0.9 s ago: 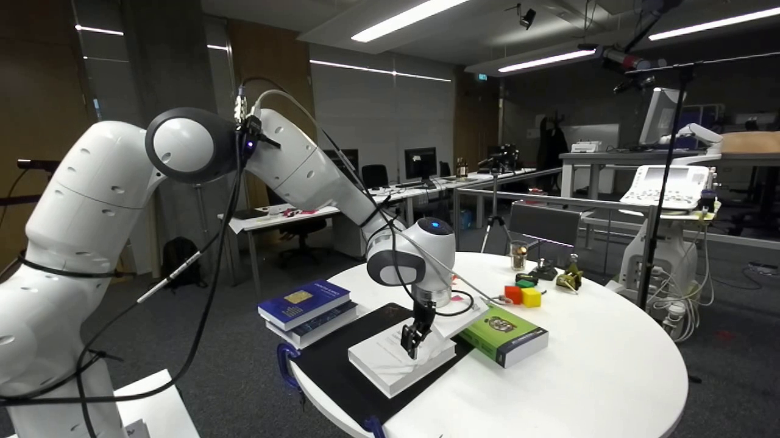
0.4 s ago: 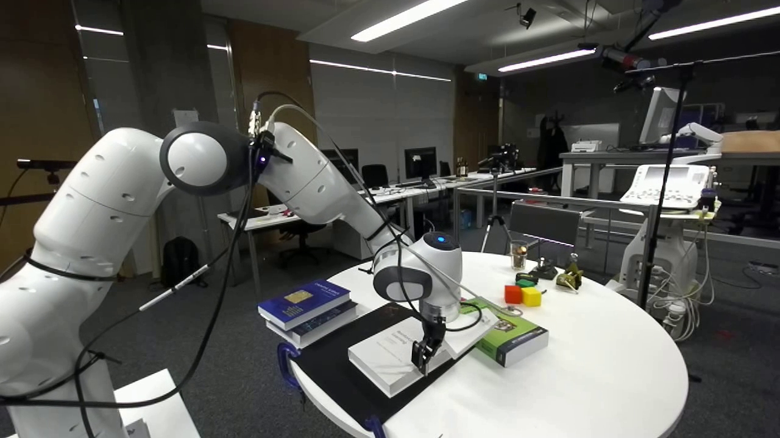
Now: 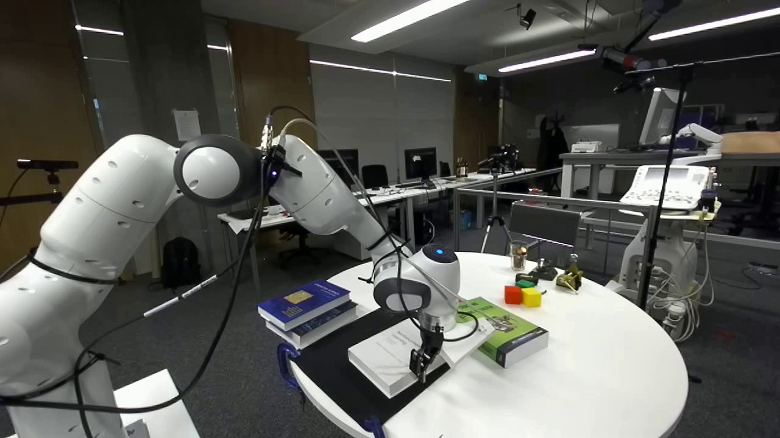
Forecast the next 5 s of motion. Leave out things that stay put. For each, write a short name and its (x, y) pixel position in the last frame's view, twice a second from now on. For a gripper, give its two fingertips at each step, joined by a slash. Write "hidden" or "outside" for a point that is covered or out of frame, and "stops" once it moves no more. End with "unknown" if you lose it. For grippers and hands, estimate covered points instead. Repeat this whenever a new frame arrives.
white book: (401, 355) (401, 355) (401, 355) (400, 354) (398, 353) (397, 352) (394, 351) (392, 349) stops
gripper: (448, 360)/(424, 380) (445, 354)/(423, 374) (446, 354)/(424, 373) (447, 357)/(422, 374) (443, 361)/(419, 378) (442, 359)/(421, 376) (439, 355)/(419, 373) (436, 353)/(416, 370) (433, 350)/(413, 367) stops

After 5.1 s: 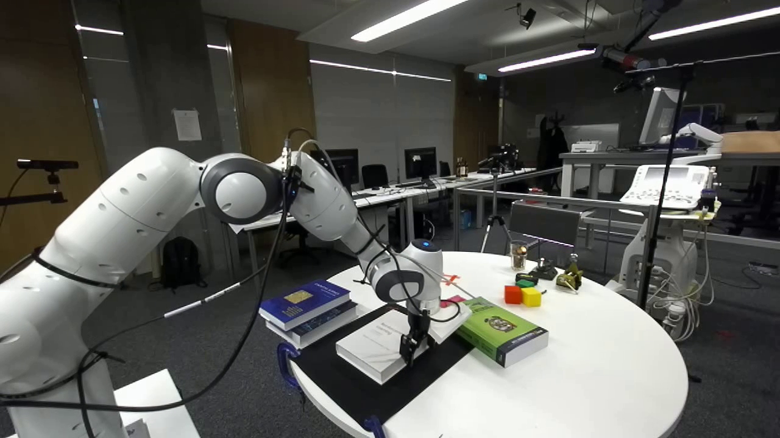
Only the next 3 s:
gripper: (430, 347)/(411, 365) (431, 335)/(412, 353) (429, 311)/(411, 329) (411, 281)/(394, 300) (396, 254)/(373, 271) (401, 233)/(375, 248) (416, 235)/(388, 248)

